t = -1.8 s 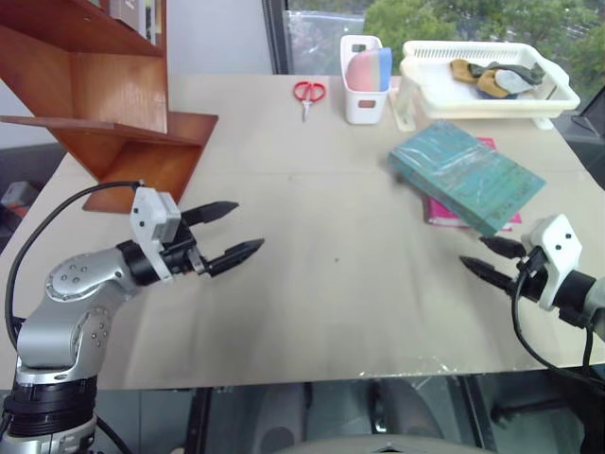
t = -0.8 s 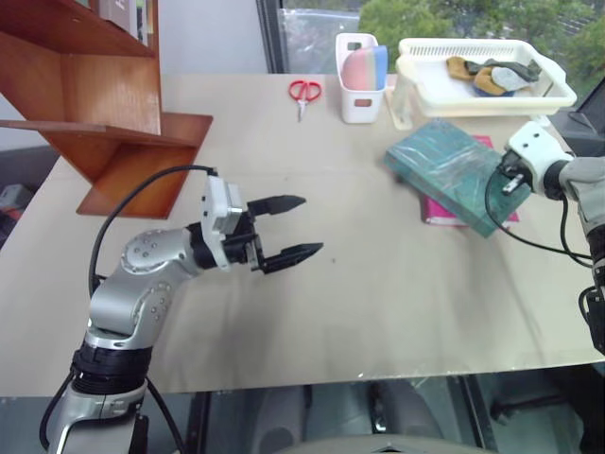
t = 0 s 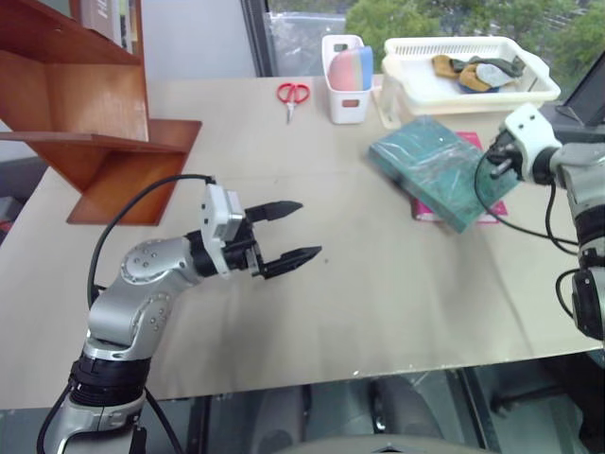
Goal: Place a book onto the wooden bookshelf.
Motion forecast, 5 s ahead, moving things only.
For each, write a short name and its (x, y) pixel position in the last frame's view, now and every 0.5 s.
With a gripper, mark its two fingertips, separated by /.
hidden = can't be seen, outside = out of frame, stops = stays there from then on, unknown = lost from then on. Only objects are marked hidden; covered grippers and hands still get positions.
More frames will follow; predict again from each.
teal plastic-wrapped book: (443, 171) (442, 171) (438, 171) (435, 170) (434, 170) (431, 169) (425, 166) (430, 166) (433, 169) (436, 173) (441, 177)
left gripper: (303, 205)/(322, 248) (289, 209)/(313, 251) (278, 213)/(304, 255) (277, 210)/(303, 253) (279, 207)/(305, 250) (281, 209)/(307, 251) (283, 211)/(308, 253) (285, 209)/(311, 252) stops
right gripper: (486, 154)/(488, 160) (488, 149)/(489, 153) (480, 153)/(481, 158) (501, 142)/(500, 147) (516, 159)/(515, 163) (500, 188)/(500, 192) (475, 206)/(475, 211) (487, 229)/(487, 232) (470, 214)/(470, 217) (454, 198)/(454, 202) (450, 189)/(450, 193)

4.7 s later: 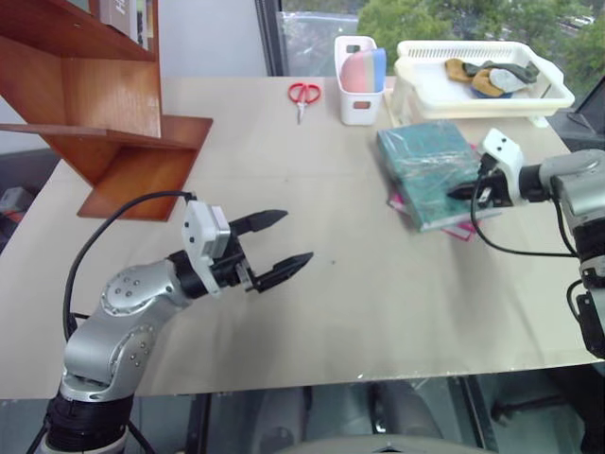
teal plastic-wrapped book: (437, 175) (440, 179) (437, 182) (433, 185) (435, 184) (437, 182) (437, 182) (433, 182) (423, 186) (423, 188) (435, 189)
pink book: (446, 185) (442, 186) (435, 187) (431, 188) (434, 185) (435, 183) (435, 183) (435, 183) (433, 183) (435, 184) (447, 184)
left gripper: (288, 212)/(314, 253) (290, 211)/(316, 252) (292, 212)/(318, 252) (293, 213)/(319, 253) (289, 214)/(315, 254) (283, 216)/(310, 256) (283, 214)/(311, 254) (287, 212)/(315, 252) (282, 217)/(310, 256) (285, 211)/(314, 252) (302, 198)/(329, 221)
right gripper: (447, 192)/(447, 196) (446, 186)/(446, 190) (436, 177)/(437, 182) (427, 172)/(428, 176) (448, 169)/(450, 173) (473, 165)/(475, 170) (475, 160)/(477, 165) (464, 162)/(467, 167) (455, 166)/(457, 171) (460, 170)/(462, 175) (537, 153)/(512, 176)

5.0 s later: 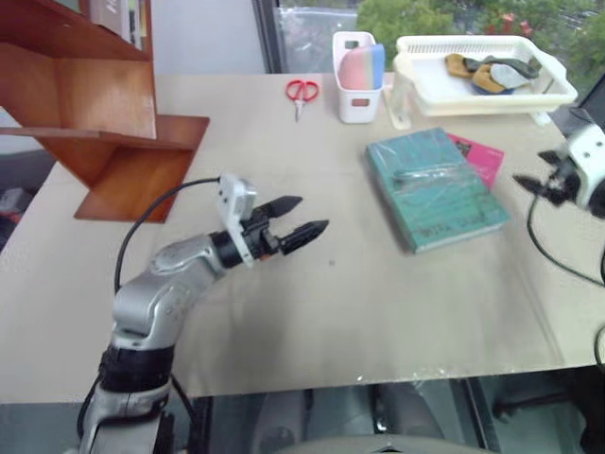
teal plastic-wrapped book: (435, 189) (435, 189) (441, 189) (438, 189) (415, 181) (349, 151) (295, 84) (134, 70) (88, 88) (96, 110) (96, 108)
left gripper: (302, 198)/(329, 221) (364, 195)/(374, 207) (415, 190)/(403, 208) (414, 196)/(409, 207) (389, 189)/(386, 199) (323, 174)/(320, 182) (231, 93)/(241, 115) (58, 49)/(65, 75) (8, 60)/(22, 102) (17, 66)/(45, 134) (3, 78)/(16, 130)
right gripper: (537, 153)/(512, 176) (493, 222)/(457, 259) (475, 227)/(431, 257) (472, 233)/(426, 262) (477, 235)/(431, 267) (462, 201)/(422, 245) (432, 181)/(404, 228) (415, 165)/(394, 215) (392, 137)/(369, 193) (370, 104)/(343, 167) (370, 120)/(348, 178)

